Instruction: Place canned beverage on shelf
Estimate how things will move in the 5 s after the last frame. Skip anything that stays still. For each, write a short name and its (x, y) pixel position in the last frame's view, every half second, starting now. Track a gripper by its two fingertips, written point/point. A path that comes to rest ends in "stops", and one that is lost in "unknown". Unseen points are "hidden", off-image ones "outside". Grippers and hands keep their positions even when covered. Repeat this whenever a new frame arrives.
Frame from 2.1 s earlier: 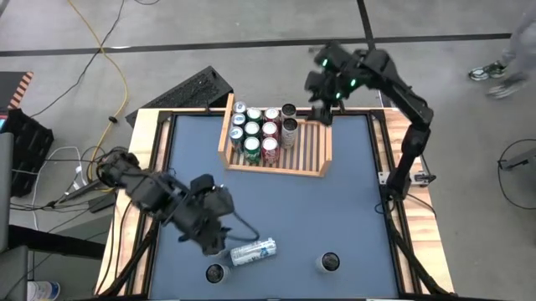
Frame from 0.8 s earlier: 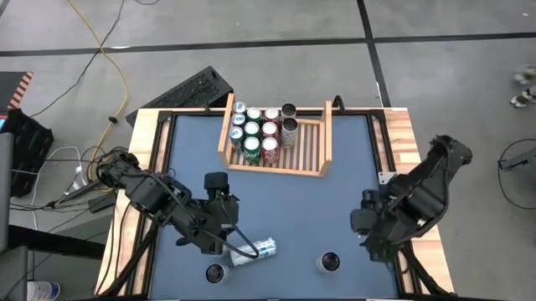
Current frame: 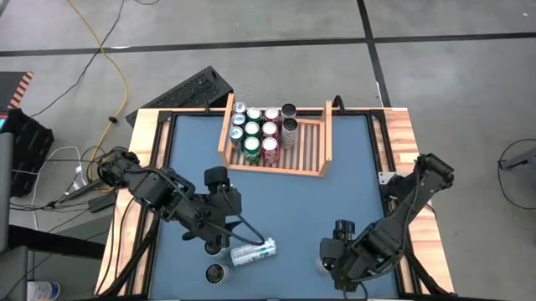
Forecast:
silver can with black top: (327, 263) (327, 263) (327, 263) (327, 263) (327, 263) (327, 263) (327, 263) (327, 263) (325, 262) (322, 261) (311, 227)
robot's right gripper: (331, 271)/(332, 247) (322, 272)/(325, 249) (321, 257)/(326, 234) (323, 254)/(328, 232) (326, 257)/(332, 234) (331, 272)/(335, 247) (328, 272)/(332, 248) (327, 276)/(331, 253) (325, 266)/(329, 246) (325, 264)/(329, 250) (305, 229)/(307, 214)

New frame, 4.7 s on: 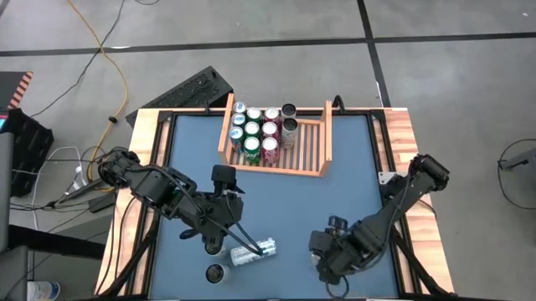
silver can with black top: (321, 260) (304, 205) (291, 160) (289, 155) (288, 153) stops
robot's left gripper: (246, 194)/(241, 219) (242, 201)/(234, 225) (246, 193)/(238, 217) (251, 166)/(247, 190) (251, 156)/(249, 179) (251, 157)/(249, 180) (251, 158)/(249, 181) (266, 157)/(264, 179) (293, 154)/(296, 172) (297, 160)/(298, 164) (301, 164)/(301, 164)
robot's right gripper: (319, 258)/(322, 243) (296, 205)/(297, 191) (295, 167)/(291, 154) (292, 152)/(288, 140) (291, 156)/(286, 144) (290, 157)/(285, 143) (290, 156)/(284, 138) (289, 140)/(283, 120) (332, 100)/(338, 79) (342, 95)/(351, 75) (337, 97)/(345, 77)

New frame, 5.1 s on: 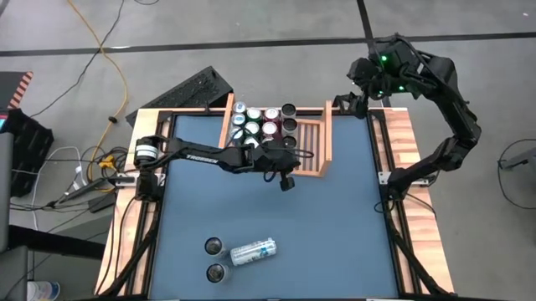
silver can with black top: (215, 247) (215, 247) (215, 247) (215, 247) (215, 247) (215, 247) (215, 247) hidden hidden (228, 236) (255, 206)
robot's left gripper: (301, 164)/(301, 164) (296, 156)/(296, 156) (293, 149)/(293, 149) (292, 157)/(292, 157) (250, 185)/(249, 192) (225, 214)/(220, 232) (221, 233)/(211, 253) (227, 240)/(215, 257) (225, 243)/(212, 259) (225, 238)/(215, 250) (251, 205)/(241, 217)
robot's right gripper: (338, 97)/(346, 77) (338, 97)/(346, 77) (339, 97)/(346, 77) (341, 111)/(346, 91) (334, 159)/(332, 139) (317, 181)/(317, 161) (317, 187)/(317, 167) (315, 187)/(315, 167) (316, 188)/(316, 168) (321, 187)/(320, 167) (330, 167)/(331, 147)

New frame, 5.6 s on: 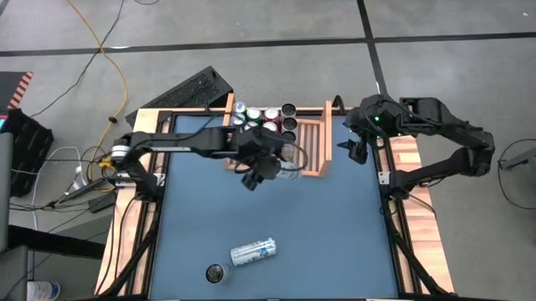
silver can with black top: (286, 170) (291, 166) (296, 162) (297, 157) (299, 157) (304, 173) (309, 189) (309, 189) hidden hidden hidden
robot's left gripper: (285, 162)/(277, 174) (302, 148)/(293, 159) (300, 157)/(289, 164) (302, 156)/(290, 162) (306, 157)/(292, 165) (308, 149)/(296, 159) (280, 137)/(269, 153) (253, 117)/(249, 139) (239, 127)/(233, 147) (239, 127)/(232, 148) (241, 133)/(233, 154)
robot's right gripper: (337, 145)/(342, 126) (336, 143)/(343, 125) (336, 143)/(343, 125) (336, 142)/(343, 124) (336, 142)/(343, 124) (338, 144)/(344, 125) (335, 165)/(332, 145) (321, 196)/(307, 182) (313, 204)/(298, 195) (315, 198)/(302, 188) (301, 198)/(295, 186)

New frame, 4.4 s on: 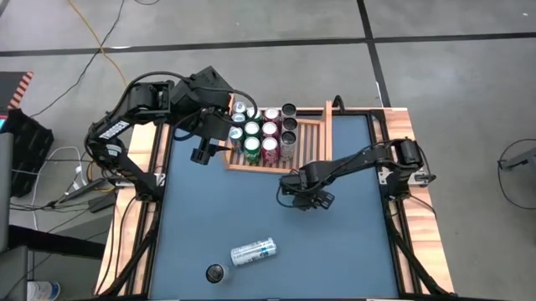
robot's left gripper: (239, 127)/(232, 148) (240, 131)/(232, 152) (258, 148)/(247, 167) (277, 157)/(263, 170) (284, 166)/(269, 178) (285, 158)/(272, 173) (281, 150)/(273, 168) (274, 147)/(270, 166) (277, 147)/(273, 166) (276, 150)/(273, 165) (273, 151)/(268, 166)
robot's right gripper: (317, 198)/(303, 188) (304, 200)/(297, 189) (288, 180)/(285, 167) (281, 179)/(277, 166) (277, 182)/(272, 169) (272, 172)/(270, 158) (268, 163)/(269, 148) (268, 165)/(269, 150) (268, 168)/(269, 152) (269, 170)/(269, 154) (280, 173)/(278, 149)

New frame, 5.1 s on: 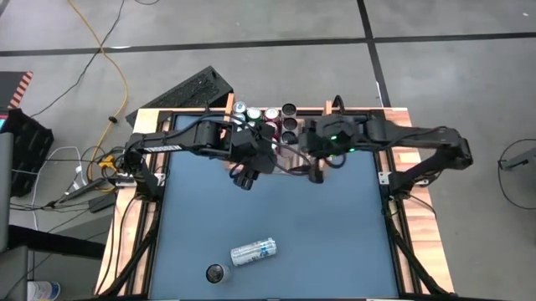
silver can with black top: (284, 161) (299, 150) (303, 126) (305, 142) (306, 153) (307, 156) (307, 155) (307, 154) stops
robot's left gripper: (274, 152)/(268, 166) (295, 140)/(287, 154) (301, 119)/(294, 132) (306, 136)/(296, 145) (306, 147)/(295, 154) (306, 151)/(295, 157) (306, 151)/(295, 158) (311, 148)/(298, 157) (310, 144)/(298, 154) (283, 120)/(275, 136) (256, 113)/(253, 132)
robot's right gripper: (287, 169)/(286, 145) (313, 153)/(315, 129) (326, 132)/(334, 111) (329, 125)/(338, 105) (329, 121)/(339, 101) (329, 121)/(339, 101) (329, 121)/(339, 101) (330, 122)/(339, 102) (334, 124)/(344, 105) (316, 141)/(315, 121) (313, 156)/(306, 138)

